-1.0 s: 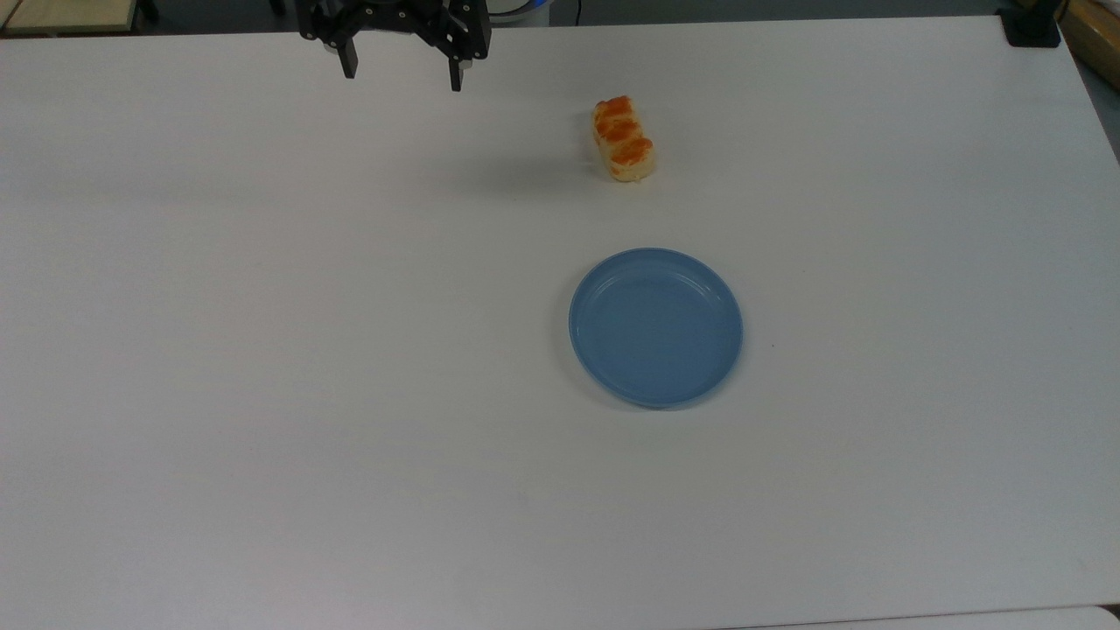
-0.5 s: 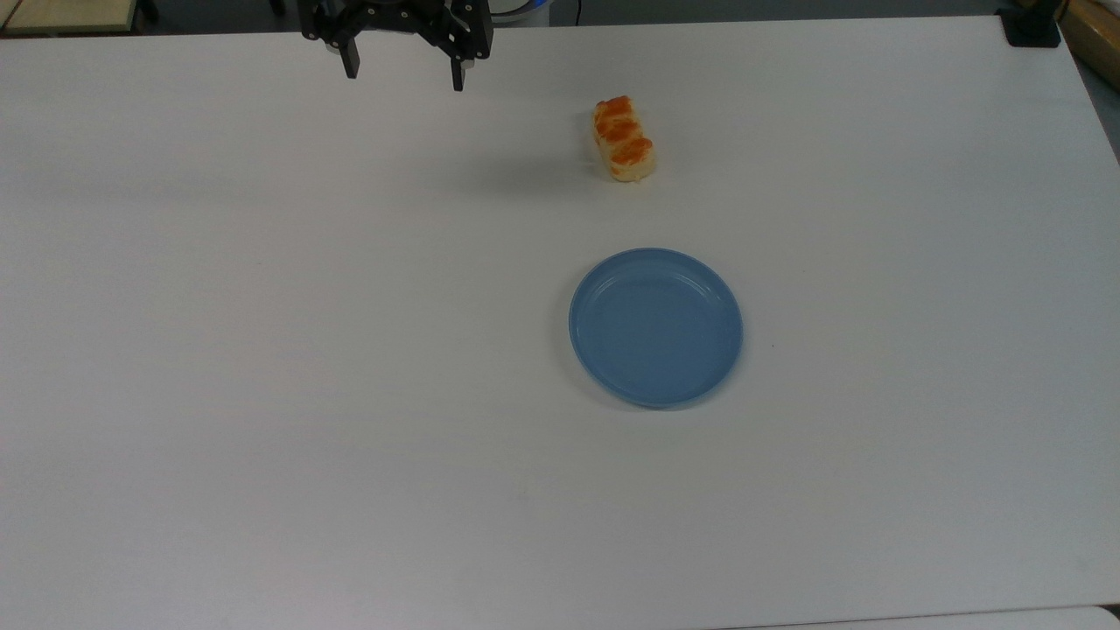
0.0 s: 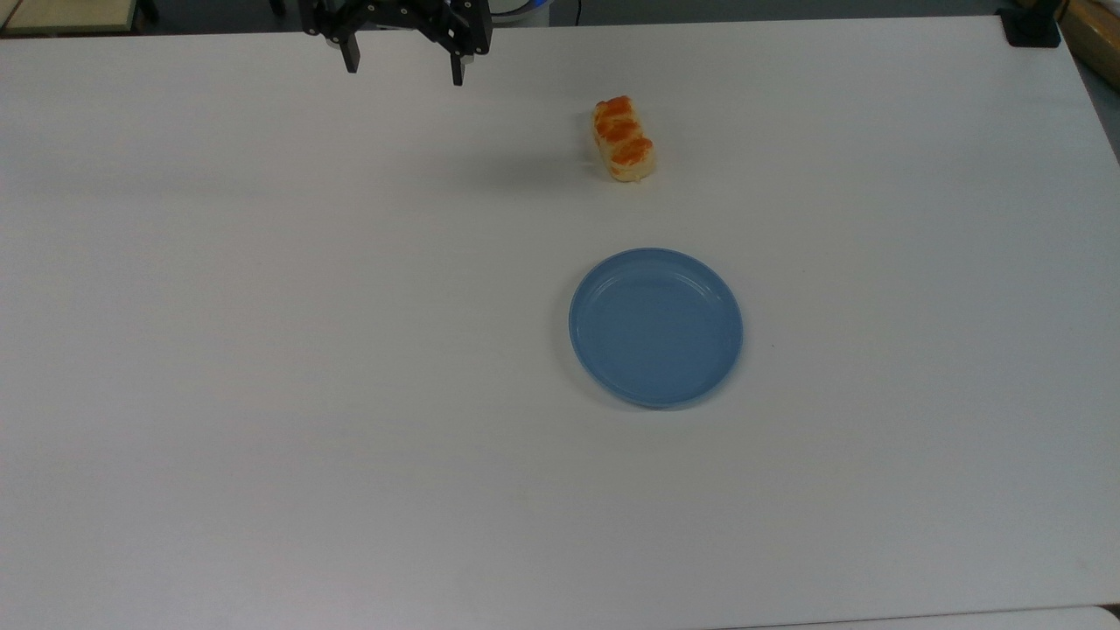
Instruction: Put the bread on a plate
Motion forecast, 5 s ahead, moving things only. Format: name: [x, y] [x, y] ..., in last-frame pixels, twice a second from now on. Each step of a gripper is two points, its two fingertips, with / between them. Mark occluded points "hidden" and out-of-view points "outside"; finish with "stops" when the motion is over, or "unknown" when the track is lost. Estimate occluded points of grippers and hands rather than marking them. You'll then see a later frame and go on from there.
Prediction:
golden bread roll: [623, 138] [623, 138] [623, 138] [623, 138] [623, 138] [623, 138] [623, 138] [623, 138] [623, 138] [624, 135] [632, 114]
gripper: [357, 75]/[456, 87] [351, 74]/[450, 87] [350, 74]/[448, 87] [349, 71]/[448, 85] [374, 70]/[472, 80] [464, 87]/[554, 87] [550, 118]/[626, 105] [589, 130]/[655, 111] [593, 132]/[654, 113] [595, 146]/[648, 130] [613, 138]/[634, 132]

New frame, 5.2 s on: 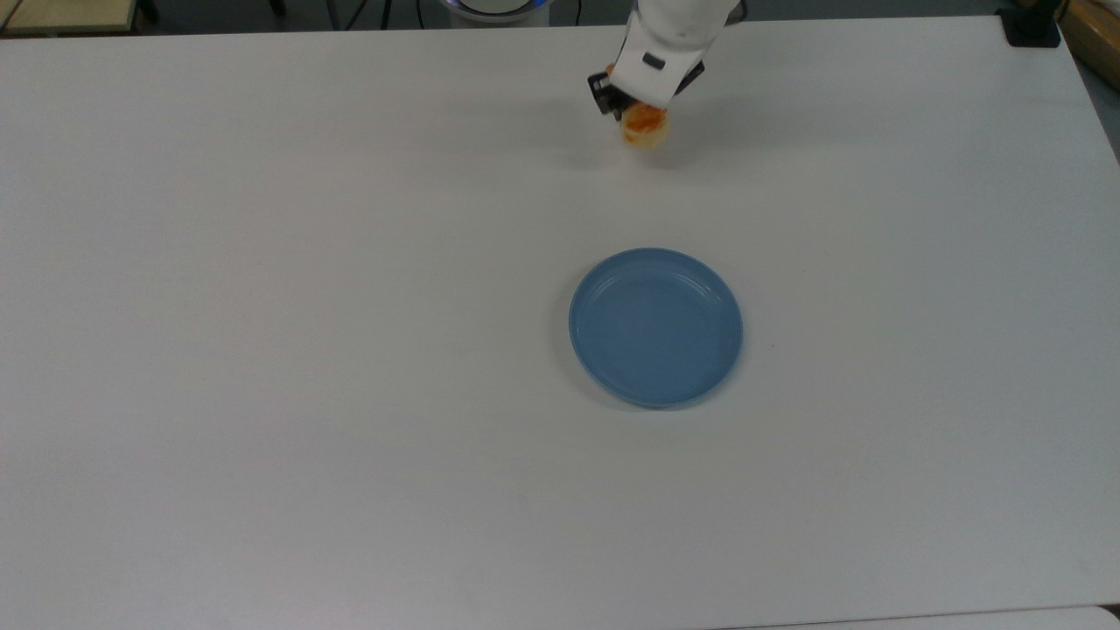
golden bread roll: [635, 105] [647, 65] [625, 125] [616, 203] [618, 242] [639, 264] [667, 299] [651, 320] stops
gripper: [615, 113]/[636, 107] [626, 71]/[651, 65] [601, 131]/[630, 127] [593, 239]/[623, 239] [597, 250]/[630, 252] [615, 267]/[647, 269] [641, 300]/[680, 304] [622, 307]/[697, 317] [615, 293]/[697, 304] [525, 159]/[621, 173] [405, 98]/[507, 105]

